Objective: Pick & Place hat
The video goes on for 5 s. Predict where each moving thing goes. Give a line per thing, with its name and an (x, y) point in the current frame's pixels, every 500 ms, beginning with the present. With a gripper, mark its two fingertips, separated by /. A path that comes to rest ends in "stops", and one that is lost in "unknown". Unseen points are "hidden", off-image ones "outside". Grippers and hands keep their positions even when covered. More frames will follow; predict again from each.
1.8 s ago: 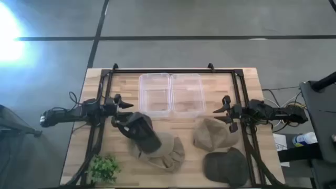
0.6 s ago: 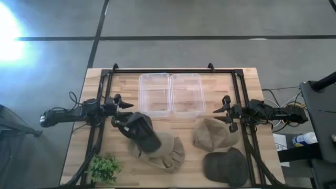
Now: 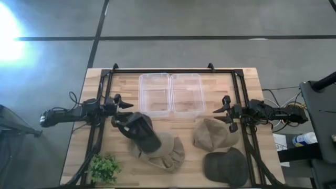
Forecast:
tan baseball cap: (215, 134) (215, 134) (215, 134) (215, 134) (215, 134) (215, 134) (215, 134) (215, 134) (215, 134) (203, 139) (199, 140)
robot's right gripper: (214, 117)/(213, 113) (214, 117)/(213, 113) (214, 117)/(213, 113) (214, 117)/(213, 113) (214, 117)/(213, 113) (214, 117)/(213, 113) (213, 115)/(212, 115) (214, 124)/(214, 124) (221, 127)/(224, 126) (206, 134)/(209, 132) (210, 125)/(214, 122)

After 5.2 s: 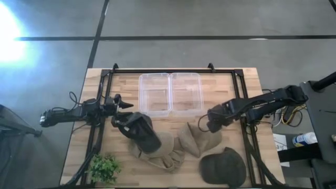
tan baseball cap: (198, 140) (195, 141) (192, 143) (191, 144) (188, 144) (184, 144) (178, 101) (180, 96) (185, 102) (187, 106) (187, 106)
clear plastic bin: (186, 94) (186, 94) (186, 94) (186, 94) (186, 94) (186, 94) (186, 94) (187, 97) (188, 101) stops
robot's right gripper: (217, 128)/(222, 126) (213, 132)/(217, 131) (209, 137)/(211, 136) (209, 137)/(211, 136) (205, 139)/(205, 139) (202, 141)/(202, 141) (198, 109)/(198, 109) (201, 95)/(201, 95) (196, 106)/(196, 106) (193, 96)/(196, 95) (206, 121)/(210, 118)

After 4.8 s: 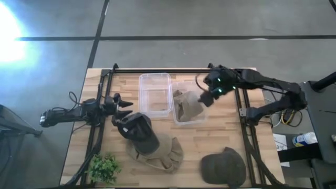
tan baseball cap: (187, 106) (187, 106) (191, 102) (194, 99) (194, 98) (194, 98) (190, 96) (187, 94) (188, 93) stops
clear plastic bin: (188, 103) (188, 103) (193, 98) (196, 94) (196, 94) (195, 94) (191, 92) (186, 91) (187, 89) (188, 87) (189, 87)
clear plastic bin: (155, 95) (155, 95) (155, 95) (154, 95) (154, 95) (154, 95) (154, 95) (153, 95) (150, 91) (148, 87) (147, 86)
robot's left gripper: (133, 104)/(133, 111) (133, 104)/(133, 107) (133, 105)/(133, 107) (134, 106)/(133, 108) (134, 107)/(133, 108) (134, 106)/(133, 108) (134, 107)/(133, 108) (136, 116)/(136, 116) (139, 110)/(140, 111) (141, 107)/(142, 108) (142, 102)/(142, 104)
robot's right gripper: (198, 103)/(201, 100) (197, 141)/(201, 140) (179, 147)/(182, 146) (184, 140)/(187, 139) (221, 115)/(226, 114) (214, 92)/(218, 92) (202, 87)/(205, 86) (212, 91)/(215, 90) (204, 101)/(207, 100) (201, 109)/(204, 108) (210, 105)/(213, 104)

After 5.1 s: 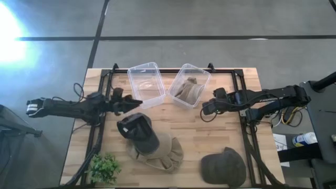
tan baseball cap: (190, 91) (190, 91) (190, 91) (188, 90) (186, 88) (184, 87) stops
robot's left gripper: (142, 101)/(139, 104) (122, 77)/(128, 80) (119, 85)/(125, 88) (127, 84)/(132, 86) (125, 75)/(131, 78) (131, 76)/(137, 79) (124, 75)/(130, 78) (133, 109)/(136, 114) (131, 127)/(134, 134) (134, 132)/(138, 138) (131, 121)/(135, 127)
robot's right gripper: (210, 105)/(213, 104) (210, 105)/(213, 104) (217, 94)/(220, 93) (215, 86)/(218, 86) (208, 79)/(211, 79) (198, 73)/(201, 72) (209, 70)/(212, 68) (205, 96)/(207, 95) (183, 123)/(186, 121) (163, 132)/(167, 128) (155, 138)/(158, 133)

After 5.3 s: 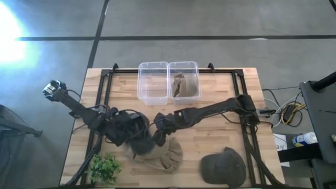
black baseball cap: (136, 133) (135, 133) (135, 133) (136, 115) (138, 85) (141, 59) (140, 54) (139, 52) (142, 43) stops
pile of tan caps: (154, 152) (154, 152) (154, 151) (156, 149) (160, 145) stops
robot's left gripper: (130, 120)/(134, 126) (130, 122)/(134, 128) (131, 122)/(135, 128) (135, 122)/(139, 129) (136, 107)/(140, 115) (124, 85)/(132, 90) (125, 82)/(133, 85) (126, 76)/(132, 76) (130, 71)/(136, 73) (139, 65)/(143, 68) (144, 64)/(149, 67)
robot's right gripper: (155, 136)/(158, 130) (152, 140)/(155, 135) (151, 139)/(153, 135) (157, 131)/(157, 131) (162, 93)/(162, 93) (163, 73)/(163, 73) (163, 72)/(163, 72) (162, 71)/(162, 71) (165, 63)/(165, 63) (168, 57)/(168, 57) (166, 57)/(166, 57)

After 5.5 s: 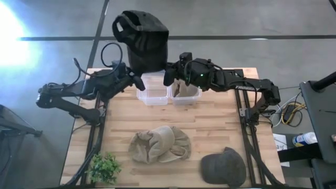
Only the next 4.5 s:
black baseball cap: (142, 40) (151, 57) (154, 69) (147, 72) (145, 83) (150, 86) stops
clear plastic bin: (153, 83) (153, 83) (153, 83) (153, 83) (146, 80) (149, 82) stops
robot's left gripper: (144, 65)/(144, 65) (128, 64)/(129, 64) (130, 63)/(130, 63) (129, 66)/(129, 66) (136, 77)/(136, 77) (142, 77)/(141, 78) (142, 73)/(140, 76) (152, 101)/(153, 106) (147, 130)/(147, 135) (150, 143)/(151, 147)
robot's right gripper: (162, 63)/(162, 63) (171, 75)/(174, 72) (184, 75)/(187, 72) (189, 76)/(192, 73) (190, 77)/(192, 76) (190, 78)/(192, 77) (190, 79)/(192, 78) (200, 100)/(201, 99) (184, 126)/(187, 123) (177, 133)/(181, 132)

